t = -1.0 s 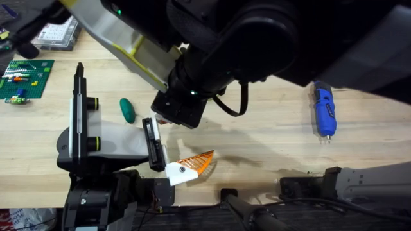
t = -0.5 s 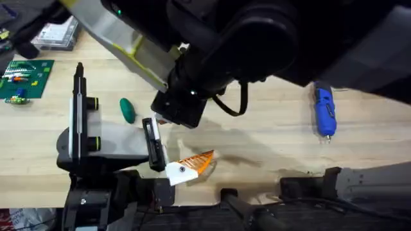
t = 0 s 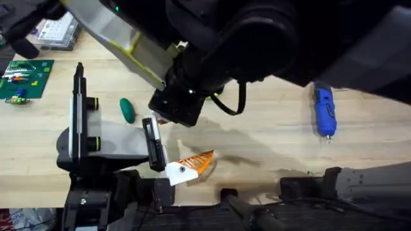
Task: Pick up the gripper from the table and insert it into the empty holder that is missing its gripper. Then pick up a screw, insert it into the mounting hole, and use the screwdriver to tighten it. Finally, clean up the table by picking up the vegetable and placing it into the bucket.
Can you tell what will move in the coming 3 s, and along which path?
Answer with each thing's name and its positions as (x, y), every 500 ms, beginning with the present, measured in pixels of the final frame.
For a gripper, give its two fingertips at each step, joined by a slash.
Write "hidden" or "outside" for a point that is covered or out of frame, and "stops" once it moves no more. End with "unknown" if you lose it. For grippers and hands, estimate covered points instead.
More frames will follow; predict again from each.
right gripper: (171, 117)/(175, 107) (171, 117)/(175, 107) (171, 117)/(176, 107) (171, 117)/(176, 107) (170, 121)/(179, 102) (169, 127)/(185, 94) (170, 128)/(192, 88)

